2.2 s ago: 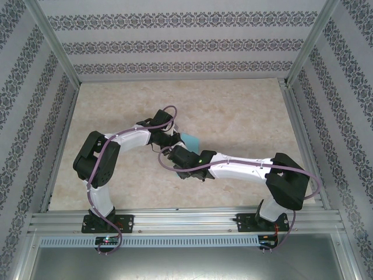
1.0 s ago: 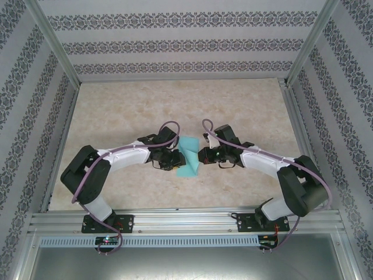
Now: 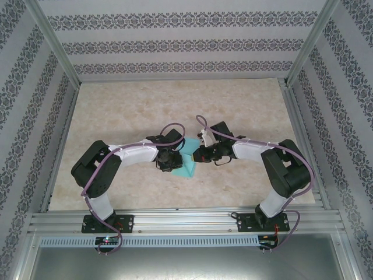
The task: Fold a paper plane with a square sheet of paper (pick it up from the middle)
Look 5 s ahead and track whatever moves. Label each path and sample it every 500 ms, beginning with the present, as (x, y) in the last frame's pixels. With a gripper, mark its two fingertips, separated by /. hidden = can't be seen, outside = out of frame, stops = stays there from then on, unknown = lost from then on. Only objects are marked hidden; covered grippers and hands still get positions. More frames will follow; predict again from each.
robot's left gripper: (176, 168)/(179, 167) (175, 167)/(179, 166) (175, 167)/(178, 166) (175, 168)/(178, 167) (175, 168)/(178, 167) (175, 168)/(178, 167) (175, 168)/(178, 167) (178, 160)/(178, 160) (187, 154)/(187, 154) (185, 159)/(186, 159) (185, 159)/(186, 159)

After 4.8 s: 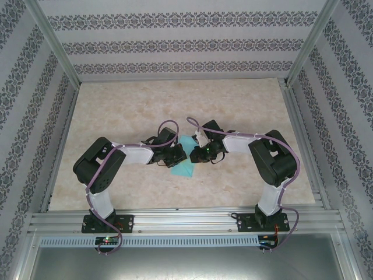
robot's left gripper: (185, 159)/(186, 159) (185, 159)/(186, 159) (185, 159)/(186, 159) (185, 159)/(186, 159) (185, 159)/(186, 159) (185, 159)/(186, 159) (185, 159)/(186, 159) (184, 160)/(186, 159) (184, 160)/(185, 159) (181, 157)/(181, 157) (175, 152)/(176, 152)
robot's right gripper: (191, 162)/(193, 161) (193, 153)/(196, 154) (185, 167)/(186, 167) (186, 170)/(186, 171) (188, 173)/(189, 173) (194, 179)/(196, 179) (184, 167)/(186, 167) (187, 171)/(187, 171) stops

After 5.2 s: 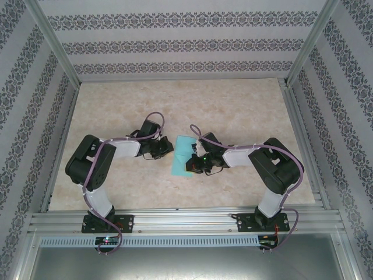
robot's left gripper: (172, 151)/(173, 150) (179, 153)/(181, 152) (179, 157)/(180, 157) (179, 157)/(180, 157) (180, 157)/(180, 157) (180, 157)/(180, 157) (179, 157)/(180, 156) (178, 156)/(180, 156) stops
robot's right gripper: (186, 171)/(186, 171) (186, 171)/(186, 171) (186, 169)/(187, 169) (181, 165)/(182, 166) (188, 174)/(190, 174) (195, 172)/(199, 174) (192, 162)/(198, 166) (190, 160)/(195, 164) (190, 160)/(195, 164) (188, 159)/(192, 162) (189, 159)/(189, 160)

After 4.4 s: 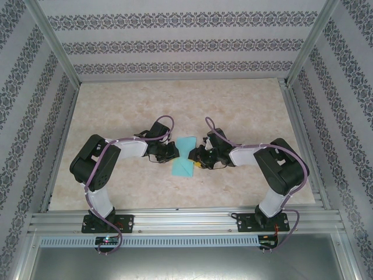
turquoise paper sheet: (184, 156) (190, 154) (195, 152) (200, 150) (195, 153) (190, 155) (185, 157) stops
robot's left gripper: (177, 157)/(178, 157) (177, 157)/(179, 157) (159, 144)/(165, 141) (127, 150)/(136, 144) (127, 153)/(137, 147) (162, 151)/(168, 147) (176, 147)/(180, 145) (176, 148)/(180, 146) (176, 149)/(179, 147) (176, 149)/(179, 147) (174, 146)/(181, 144)
robot's right gripper: (188, 159)/(192, 162) (189, 160)/(190, 160) (205, 138)/(205, 138) (201, 150)/(203, 149) (175, 155)/(179, 155) (180, 163)/(181, 164) (181, 154)/(185, 156) (194, 159)/(198, 162) (192, 162)/(197, 165) (190, 158)/(194, 160) (190, 154)/(191, 155)

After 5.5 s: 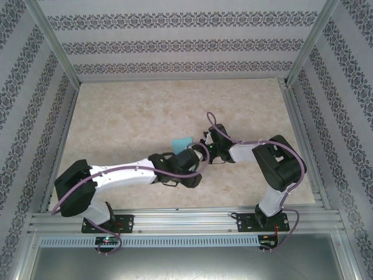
robot's left gripper: (187, 172)/(197, 179) (184, 170)/(194, 178) (188, 171)/(189, 171) (182, 167)/(182, 167) (183, 169)/(183, 169) (180, 166)/(181, 166) (179, 163)/(179, 163) stops
robot's right gripper: (189, 154)/(190, 154) (189, 154)/(190, 155) (191, 154)/(192, 155) (196, 148)/(200, 151) (189, 145)/(191, 146) (188, 149)/(190, 150) stops

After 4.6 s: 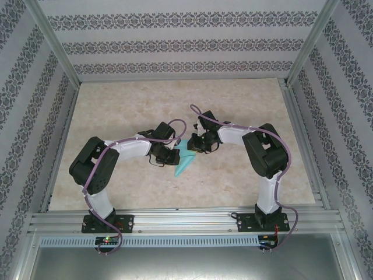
robot's right gripper: (188, 150)/(190, 150) (188, 149)/(190, 150) (193, 142)/(196, 143) (183, 167)/(183, 167) (178, 172)/(179, 172) (178, 173)/(179, 173) (178, 173)/(178, 173) (177, 175)/(178, 176) (183, 165)/(184, 166) (183, 167)/(183, 168) (184, 161)/(185, 161)

